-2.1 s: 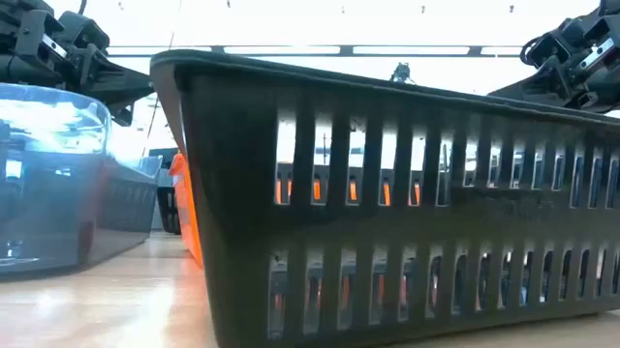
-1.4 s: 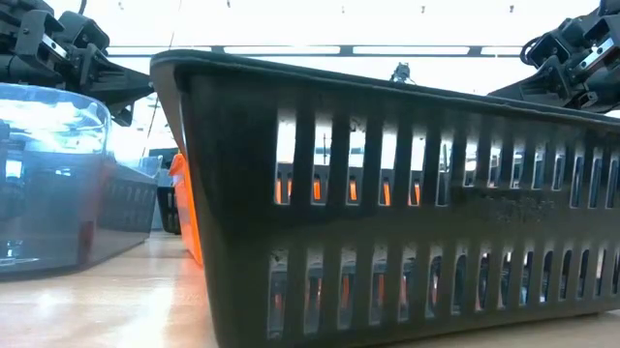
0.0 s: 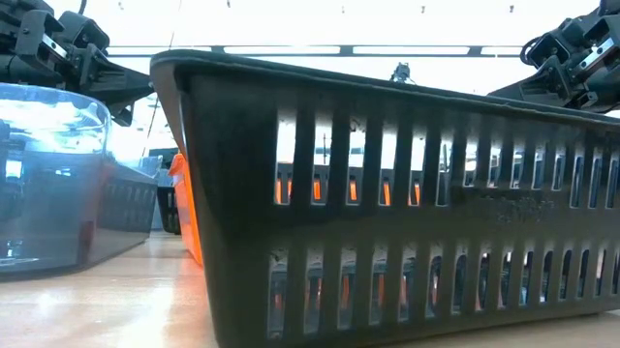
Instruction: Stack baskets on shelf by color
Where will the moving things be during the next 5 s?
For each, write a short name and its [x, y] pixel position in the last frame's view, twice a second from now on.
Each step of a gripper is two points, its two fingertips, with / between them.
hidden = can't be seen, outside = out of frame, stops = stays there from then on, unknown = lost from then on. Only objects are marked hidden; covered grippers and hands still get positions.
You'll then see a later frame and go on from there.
orange slotted basket: [431, 205] [431, 205] [431, 205] [431, 205] [431, 205] [431, 205] [431, 205] [431, 205] [431, 205] [432, 196] [434, 186]
robot's left gripper: [160, 88]/[158, 85] [160, 88]/[158, 85] [160, 88]/[158, 85] [161, 78]/[159, 76] [161, 50]/[158, 45] [174, 56]/[167, 42] [204, 52]/[200, 35] [209, 76]/[203, 58] [205, 74]/[197, 55] [200, 73]/[190, 53] [197, 75]/[187, 58]
robot's right gripper: [484, 101]/[483, 102] [484, 101]/[483, 102] [484, 101]/[483, 102] [482, 95]/[481, 95] [484, 32]/[483, 33] [478, 30]/[477, 31] [429, 25]/[427, 38] [384, 93]/[382, 103] [416, 157]/[408, 165] [437, 211]/[429, 209] [437, 196]/[436, 196]

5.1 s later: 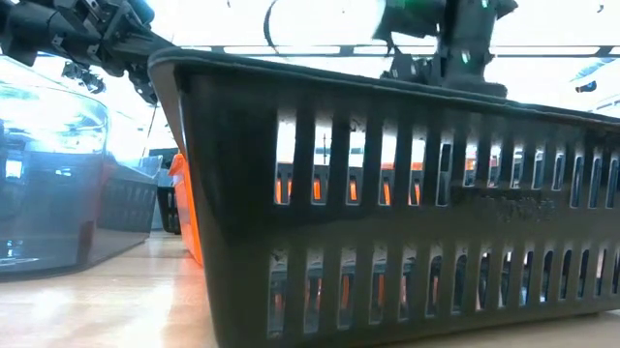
orange slotted basket: [434, 184] [466, 130] [511, 144] [523, 167] [520, 170] [518, 174] stops
robot's left gripper: [196, 75]/[186, 58] [191, 78]/[180, 62] [190, 77]/[179, 61] [191, 78]/[181, 62] [191, 78]/[181, 62] [193, 76]/[184, 60] [190, 105]/[189, 92] [177, 100]/[175, 92] [103, 157]/[89, 159] [106, 176]/[93, 179] [94, 179]/[93, 179]
robot's right gripper: [431, 176]/[430, 176] [479, 108]/[479, 108] [540, 127]/[540, 127] [546, 149]/[543, 149] [548, 150]/[540, 149] [460, 78]/[456, 83] [333, 74]/[330, 76] [350, 84]/[346, 86] [367, 85]/[362, 88] [372, 87]/[366, 90] [372, 93]/[367, 95]

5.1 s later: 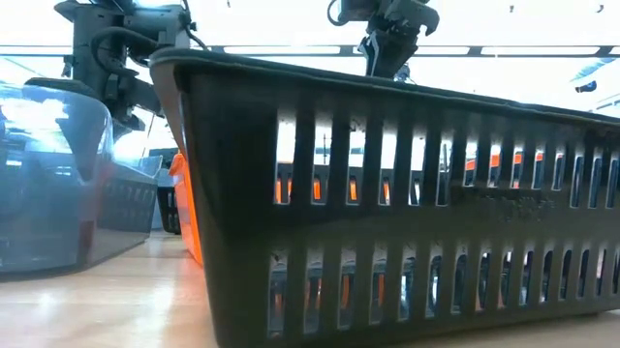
clear plastic bin: [105, 187] [154, 141] [223, 66] [258, 16] [266, 3] [260, 1] [257, 1] [258, 3] [263, 17] [332, 64] [449, 70]
robot's left gripper: [93, 177]/[93, 177] [165, 95]/[165, 95] [180, 63]/[180, 63] outside outside outside outside outside outside outside [210, 27]/[203, 18]
robot's right gripper: [372, 93]/[368, 95] [385, 86]/[379, 88] [384, 4]/[380, 10] outside outside outside outside outside outside [348, 47]/[347, 47] [472, 74]/[472, 74]

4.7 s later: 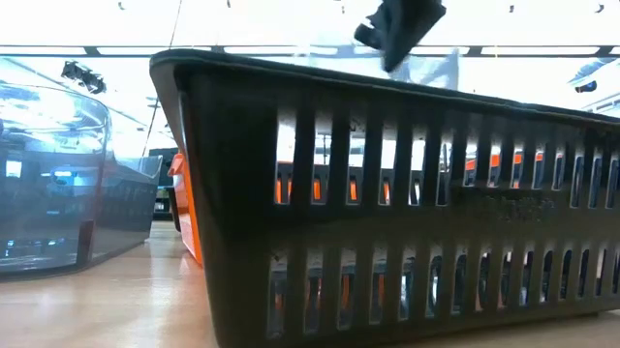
clear plastic bin: [373, 77] [499, 66] [537, 64] [564, 89] [571, 139] [566, 149] [563, 155] stops
robot's left gripper: outside [205, 38]/[195, 29] [222, 5]/outside outside outside [215, 38]/[207, 30] [220, 46]/[213, 37] [217, 44]/[210, 33] [207, 64]/[203, 55] [195, 75]/[191, 67] [184, 65]/[178, 55]
robot's right gripper: [395, 71]/[394, 72] [505, 55]/[505, 56] outside outside outside outside outside outside/[606, 86] [488, 13]/[465, 29] [421, 5]/[393, 30] [478, 61]/[438, 89]

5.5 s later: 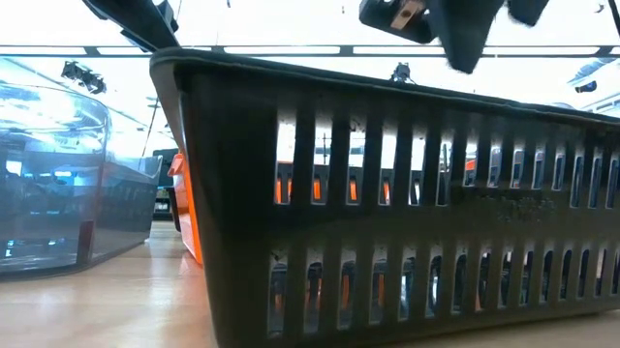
black slotted basket: [402, 199] [402, 199] [402, 199] [390, 193] [396, 159] [432, 82] [483, 47] [539, 59] [594, 72] hidden hidden
robot's right gripper: [519, 29]/[466, 70] [509, 47]/[427, 107] outside/[488, 160] [570, 232]/[522, 233] [507, 159]/[504, 160] [530, 67]/[529, 67] outside outside outside outside outside

